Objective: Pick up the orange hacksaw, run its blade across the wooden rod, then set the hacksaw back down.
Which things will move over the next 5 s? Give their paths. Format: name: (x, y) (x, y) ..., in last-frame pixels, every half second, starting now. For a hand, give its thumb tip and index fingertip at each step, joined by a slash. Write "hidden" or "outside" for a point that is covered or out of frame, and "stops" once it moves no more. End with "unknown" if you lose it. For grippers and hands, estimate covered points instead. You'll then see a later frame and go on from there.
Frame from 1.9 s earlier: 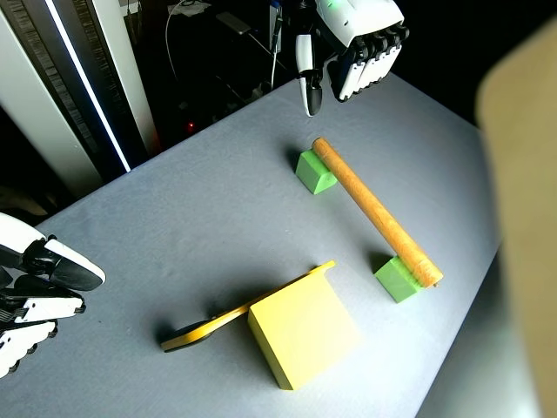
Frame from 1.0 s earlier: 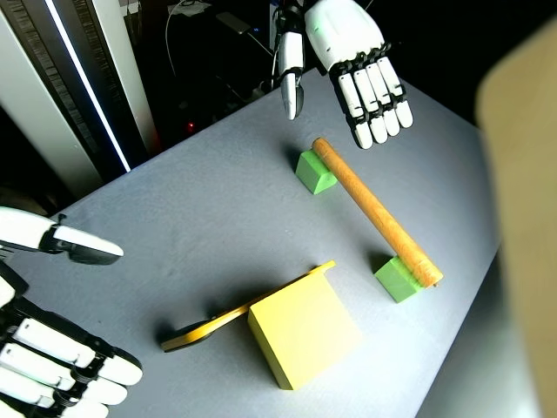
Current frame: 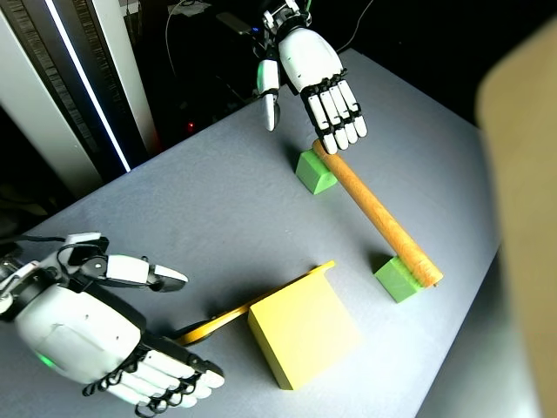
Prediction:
orange hacksaw: (241, 311) (241, 311) (241, 311) (241, 309) (239, 302) (234, 286) (239, 259) (272, 237) (313, 213) (341, 198) (341, 197)
left robot hand: (185, 280)/(221, 377) (199, 282)/(236, 373) (210, 287)/(244, 369) (219, 286)/(251, 349) (219, 288)/(239, 326) (216, 279)/(229, 299) (220, 254)/(239, 277) (256, 229)/(283, 258) (315, 195)/(345, 211) (354, 175)/(385, 183) (355, 172)/(383, 181)

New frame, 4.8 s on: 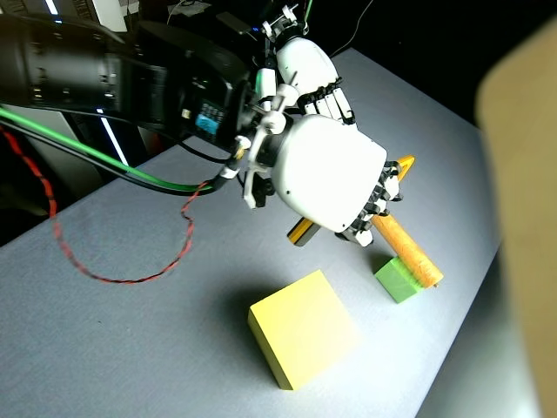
orange hacksaw: (348, 195) (333, 199) (318, 202) (325, 188) (337, 179) (303, 218) (257, 193) (209, 226) (210, 220) (212, 235) (218, 249)
left robot hand: (364, 171)/(393, 178) (346, 174)/(373, 185) (327, 177)/(353, 192) (335, 165)/(360, 176) (346, 155)/(371, 167) (303, 200)/(328, 218) (252, 181)/(284, 206) (193, 218)/(225, 241) (198, 212)/(227, 233) (199, 228)/(227, 251) (184, 218)/(208, 262)
right robot hand: (267, 134)/(325, 158) (268, 135)/(325, 158) (268, 135)/(326, 158) (268, 135)/(326, 158) (268, 135)/(326, 158) (268, 135)/(326, 159) (267, 135)/(326, 158) (270, 133)/(327, 157) (278, 128)/(339, 151) (284, 124)/(348, 151) (278, 125)/(340, 149)

